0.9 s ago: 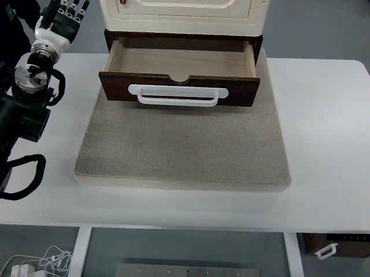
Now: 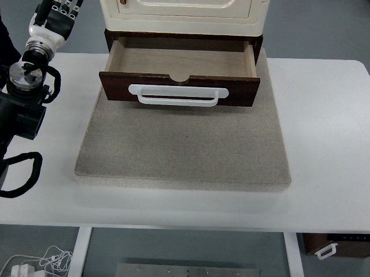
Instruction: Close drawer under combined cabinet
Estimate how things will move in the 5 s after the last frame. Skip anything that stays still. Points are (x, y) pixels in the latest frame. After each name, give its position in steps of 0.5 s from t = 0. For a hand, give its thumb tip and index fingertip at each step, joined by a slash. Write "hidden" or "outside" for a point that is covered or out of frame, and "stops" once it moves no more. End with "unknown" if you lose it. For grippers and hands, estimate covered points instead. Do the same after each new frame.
dark wooden drawer with white handle: (180, 73) (180, 73) (180, 73) (180, 73) (180, 73) (180, 73) (180, 73) (180, 73) (180, 72) (180, 67) (182, 60)
black and white robot hand: (49, 0)/(59, 0) (40, 0)/(51, 0) outside outside outside outside outside (198, 186)/(233, 153) (196, 169)/(223, 136) (192, 149)/(217, 117) (186, 131)/(207, 99)

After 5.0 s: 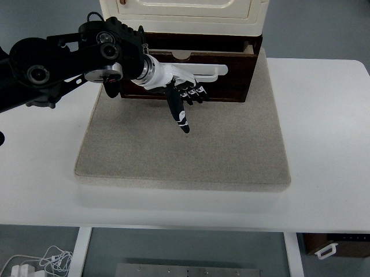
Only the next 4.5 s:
black and white robot hand: (187, 132)/(207, 100) (180, 118)/(197, 89) (176, 111)/(192, 84) (185, 119)/(206, 90) (214, 117)/(240, 83) outside outside outside outside (44, 0)/(65, 0)

